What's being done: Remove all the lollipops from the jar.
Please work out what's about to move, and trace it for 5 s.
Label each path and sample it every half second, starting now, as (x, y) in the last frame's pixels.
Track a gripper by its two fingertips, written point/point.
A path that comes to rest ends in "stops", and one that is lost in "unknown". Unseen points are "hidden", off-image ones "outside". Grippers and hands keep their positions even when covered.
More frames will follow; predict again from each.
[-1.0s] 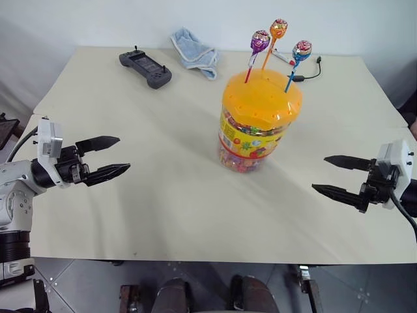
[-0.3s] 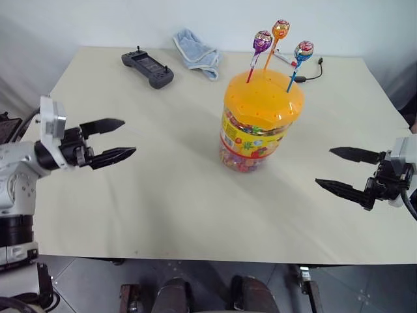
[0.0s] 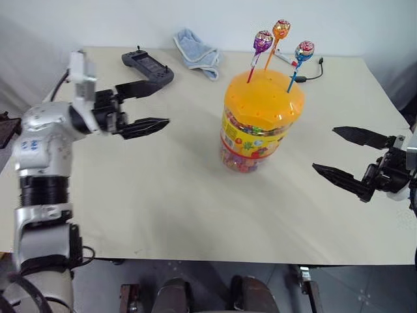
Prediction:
purple lollipop: (259, 52) (257, 51) (259, 52) (261, 12) (143, 60) (77, 158) (69, 175) (66, 175) (63, 177) stops
blue lollipop: (301, 61) (298, 60) (301, 61) (302, 61) (295, 59) (296, 60) (300, 61) (296, 60) (292, 59) (296, 48) (346, 71)
orange lollipop: (278, 40) (275, 38) (278, 38) (275, 38) (271, 38) (273, 39) (277, 40) (273, 38) (269, 38) stops
left gripper: (162, 85)/(170, 121) (237, 58)/(242, 89) (251, 68)/(256, 80) (260, 16)/(264, 21) (141, 67)/(145, 71) (78, 164)/(79, 166) (83, 168)/(86, 171) (129, 93)/(151, 112) (155, 89)/(164, 125) (155, 91)/(161, 130) (151, 98)/(156, 136)
right gripper: (332, 129)/(312, 165) (332, 112)/(307, 151) (338, 114)/(308, 150) (346, 103)/(313, 140) (327, 114)/(308, 158) (296, 123)/(288, 165) (294, 121)/(286, 162) (320, 85)/(300, 123) (288, 71)/(272, 98) (280, 56)/(274, 65) (332, 79)/(329, 82)

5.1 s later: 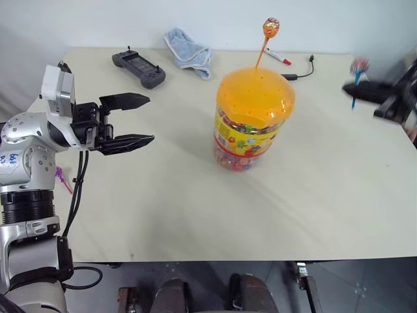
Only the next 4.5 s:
purple lollipop: (62, 177) (61, 177) (60, 177) (59, 178) (59, 180) (51, 185) (51, 185) (52, 184) (54, 183) (55, 182)
blue lollipop: (358, 78) (354, 174) (350, 179) (347, 176) (349, 177) (339, 174) (341, 174) (343, 174) (345, 175) (347, 176)
orange lollipop: (268, 38) (268, 38) (267, 38) (265, 38) (262, 37) (251, 35) (300, 35) (348, 52) (329, 111) (317, 146)
left gripper: (150, 100)/(154, 137) (137, 104)/(144, 134) (138, 99)/(145, 129) (142, 97)/(148, 128) (144, 89)/(152, 121) (141, 91)/(150, 124) (140, 93)/(148, 126) (139, 98)/(145, 130) (138, 110)/(144, 143) (136, 115)/(142, 147)
right gripper: (345, 85)/(342, 88) (348, 179)/(346, 181) (352, 150)/(341, 160) (361, 93)/(335, 118) (265, 52)/(248, 73) (248, 44)/(240, 51) (294, 46)/(291, 49) (342, 62)/(340, 64) (327, 116)/(324, 119) (317, 149)/(315, 151)

